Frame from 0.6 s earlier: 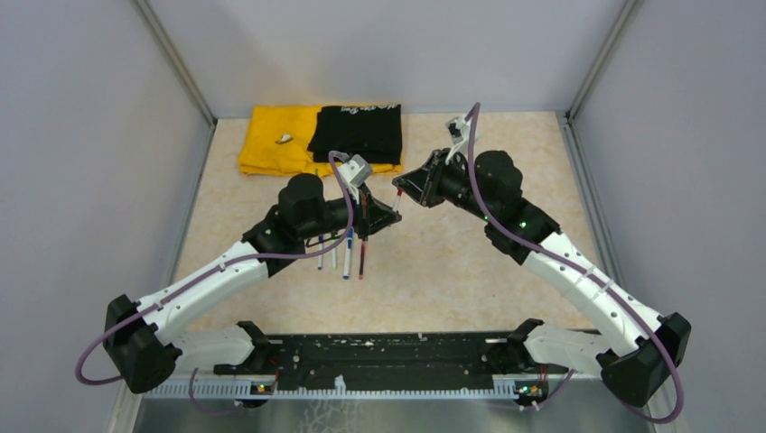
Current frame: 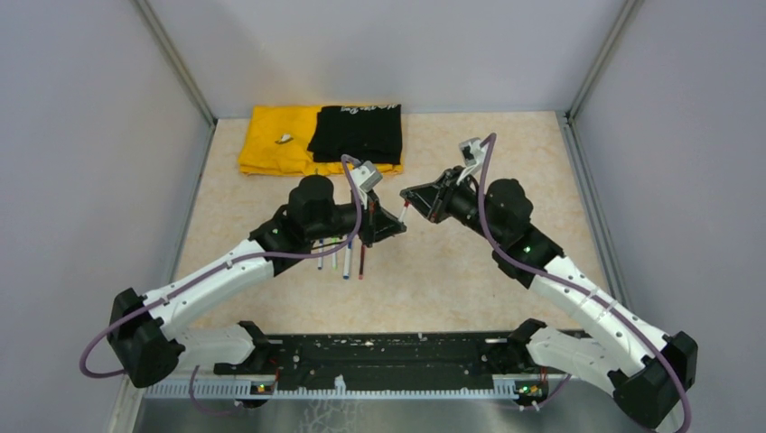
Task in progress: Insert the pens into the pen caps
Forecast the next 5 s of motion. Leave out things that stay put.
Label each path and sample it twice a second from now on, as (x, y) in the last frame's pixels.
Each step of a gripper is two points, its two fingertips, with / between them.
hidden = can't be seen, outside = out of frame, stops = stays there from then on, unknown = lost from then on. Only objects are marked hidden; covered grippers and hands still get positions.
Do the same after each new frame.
white pen with red cap: (405, 212) (404, 227) (399, 245) (399, 249) (402, 219) (398, 192) (398, 196) (379, 207) hidden (375, 254) (375, 254)
robot's left gripper: (404, 223)/(404, 223) (407, 234)/(407, 234) (401, 253)/(401, 253) (392, 267)/(392, 267) (410, 229)/(410, 229) (404, 208)/(404, 208) (407, 213)/(407, 213) (382, 228)/(382, 228) (369, 260)/(369, 260) (373, 261)/(374, 261) (370, 262)/(376, 263)
robot's right gripper: (403, 192)/(405, 192) (405, 206)/(406, 206) (401, 228)/(402, 228) (394, 241)/(396, 241) (405, 201)/(411, 200) (430, 185)/(444, 181) (433, 206)/(449, 202) (421, 232)/(439, 230) (424, 242)/(441, 240) stops

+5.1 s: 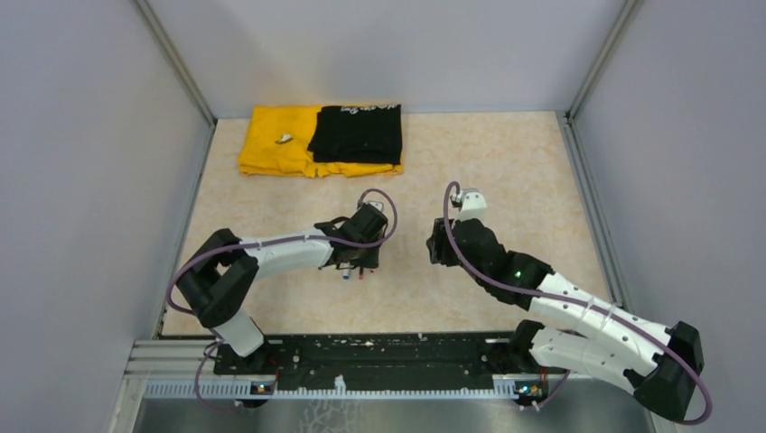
robot's left gripper: (369, 261)/(377, 262) (357, 217)/(383, 221) (302, 188)/(337, 190) (280, 188)/(316, 189) (281, 191)/(317, 192) (281, 191)/(317, 192) (281, 191)/(317, 192) (281, 191)/(317, 192) (273, 188)/(311, 189) (265, 184)/(304, 183) (260, 187)/(298, 184)
robot's right gripper: (429, 240)/(447, 238) (432, 220)/(456, 218) (466, 200)/(501, 194) (482, 193)/(523, 186) (481, 197)/(521, 190) (480, 198)/(521, 191) (480, 198)/(521, 191) (480, 200)/(520, 193) (485, 198)/(526, 192) (484, 195)/(525, 188) (500, 189)/(543, 189)

